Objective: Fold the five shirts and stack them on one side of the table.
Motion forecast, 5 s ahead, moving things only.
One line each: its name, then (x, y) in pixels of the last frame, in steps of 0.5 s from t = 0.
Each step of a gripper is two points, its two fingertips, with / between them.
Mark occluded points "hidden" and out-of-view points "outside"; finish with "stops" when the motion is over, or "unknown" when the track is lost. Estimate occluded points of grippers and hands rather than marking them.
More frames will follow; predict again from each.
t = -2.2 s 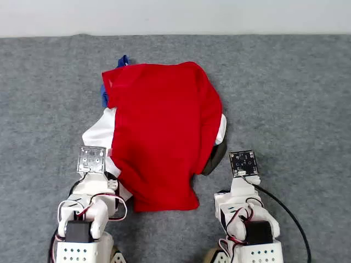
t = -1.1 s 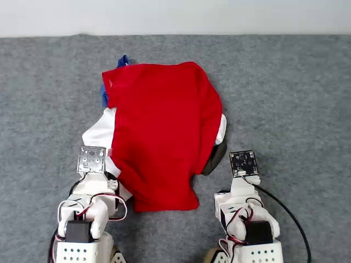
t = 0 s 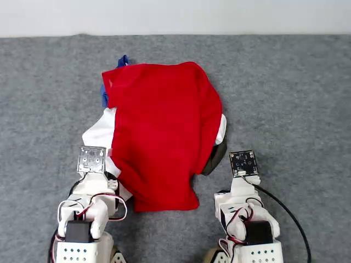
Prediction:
red shirt: (161, 134) (161, 134) (161, 134) (161, 134) (160, 135) (159, 135) (159, 135) (158, 135) (158, 135) (140, 119) (67, 106)
white shirt: (149, 141) (149, 141) (149, 141) (149, 141) (149, 141) (149, 141) (149, 141) (149, 141) (149, 141) (140, 135) (94, 139)
royal blue shirt: (129, 93) (129, 93) (129, 93) (129, 93) (129, 93) (129, 93) (129, 93) (129, 93) (129, 93) (122, 89) (77, 94)
left gripper: (104, 178)/(99, 178) (104, 178)/(99, 178) (104, 178)/(99, 178) (105, 176)/(99, 176) (111, 167)/(103, 166) (116, 158)/(106, 155) (125, 153)/(111, 147) (137, 150)/(119, 139) (148, 147)/(126, 132) (117, 121)/(112, 118) (54, 94)/(48, 92)

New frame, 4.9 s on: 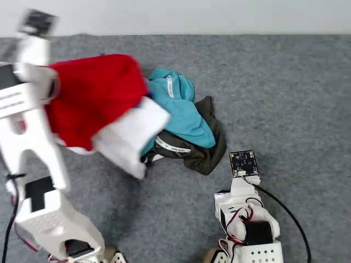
red shirt: (88, 100) (6, 129) (7, 145) stops
white shirt: (112, 134) (38, 155) (34, 163) stops
royal blue shirt: (93, 85) (25, 123) (20, 126) (20, 126) (20, 126) (20, 126) (20, 126) hidden hidden (20, 126) (20, 126)
teal printed shirt: (157, 112) (157, 112) (157, 112) (157, 112) (157, 112) (157, 112) (153, 110) (99, 102) (40, 112) (7, 131) (12, 131)
left gripper: (54, 94)/(48, 92) outside outside (55, 108)/(29, 106) (128, 130)/(103, 114) (143, 135)/(123, 120) (123, 122)/(116, 116) (52, 96)/(47, 94) outside outside outside

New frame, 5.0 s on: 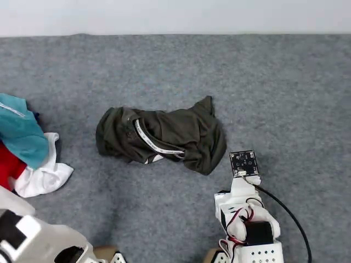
teal printed shirt: (12, 131) (14, 146) stops
dark olive printed shirt: (165, 136) (165, 136) (165, 136) (165, 136) (165, 136) (165, 136) (165, 136) (165, 136) (165, 136) (165, 136) (158, 133)
left gripper: outside outside outside outside (23, 178)/(16, 180) (54, 167)/(46, 167) (113, 154)/(101, 149) (165, 156)/(152, 145) (188, 162)/(174, 144) (184, 150)/(178, 143) (134, 128)/(129, 125)
right gripper: (233, 193)/(238, 192) (233, 193)/(238, 192) (230, 192)/(235, 191) (227, 191)/(233, 190) (225, 190)/(230, 188) (239, 153)/(245, 153) (273, 160)/(279, 162) (298, 178)/(303, 181) (307, 188)/(311, 192) stops

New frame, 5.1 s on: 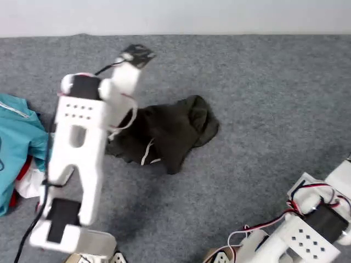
dark olive printed shirt: (156, 133) (150, 137) (148, 139) (147, 140) (147, 140) (147, 140) (147, 140) (144, 142) (138, 144) (126, 151) (112, 161)
left gripper: (122, 124)/(117, 121) (100, 139)/(82, 133) (132, 169)/(111, 157) (158, 188)/(140, 170) (160, 186)/(144, 168) (156, 183)/(140, 167) (148, 178)/(139, 169) (129, 169)/(125, 166) (105, 161)/(100, 158) (76, 161)/(71, 159) (53, 169)/(47, 168)
right gripper: (308, 190)/(312, 194) (299, 186)/(304, 190) (297, 185)/(302, 188) (296, 187)/(300, 190) (295, 187)/(299, 191) (295, 187)/(299, 191) (295, 187)/(299, 191) (291, 186)/(296, 189) (285, 185)/(289, 187) (261, 179)/(267, 179) (212, 163)/(218, 160)

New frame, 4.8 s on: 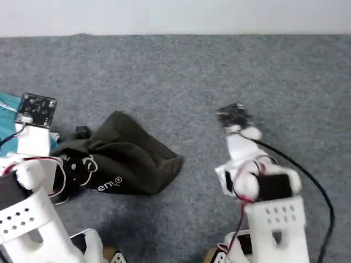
dark olive printed shirt: (112, 160) (111, 162) (111, 162) (111, 162) (110, 164) (110, 164) (110, 164) (110, 164) (103, 158) (112, 145) (131, 153)
left gripper: (55, 167)/(49, 166) (49, 171)/(44, 170) (49, 171)/(44, 170) (49, 171)/(44, 170) (52, 173)/(46, 172) (53, 174)/(48, 173) (53, 174)/(48, 173) (53, 174)/(48, 173) (50, 171)/(44, 170) (48, 166)/(43, 165) (55, 166)/(50, 164)
right gripper: (233, 171)/(238, 169) (182, 152)/(188, 147) (157, 167)/(169, 156) (155, 175)/(169, 163) (154, 176)/(167, 163) (152, 175)/(166, 163) (154, 175)/(165, 164) (155, 173)/(159, 169) (157, 140)/(161, 136) (202, 102)/(206, 98) (218, 99)/(222, 95)

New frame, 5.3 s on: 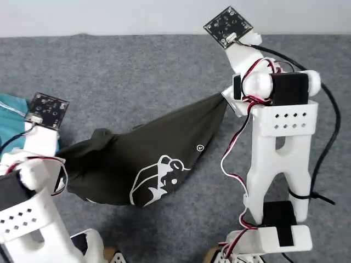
dark olive printed shirt: (141, 158) (141, 143) (141, 128) (149, 124) (160, 127) (167, 129) (166, 130) (165, 131) (166, 124) (166, 113) (162, 110)
left gripper: (59, 166)/(54, 164) (37, 121)/(32, 121) (15, 77)/(10, 78) (6, 62)/(1, 63) (4, 66)/(0, 66) (13, 70)/(10, 69) (38, 72)/(35, 70) (63, 75)/(59, 71) (85, 67)/(80, 63) (100, 56)/(93, 50) (99, 55)/(85, 41)
right gripper: (227, 97)/(231, 93) (243, 89)/(248, 85) (260, 81)/(265, 78) (287, 72)/(293, 69) (323, 61)/(329, 59) (335, 57)/(340, 55) (310, 61)/(315, 58) (286, 65)/(290, 62) (268, 56)/(272, 52) (255, 42)/(261, 37) (245, 42)/(257, 34)

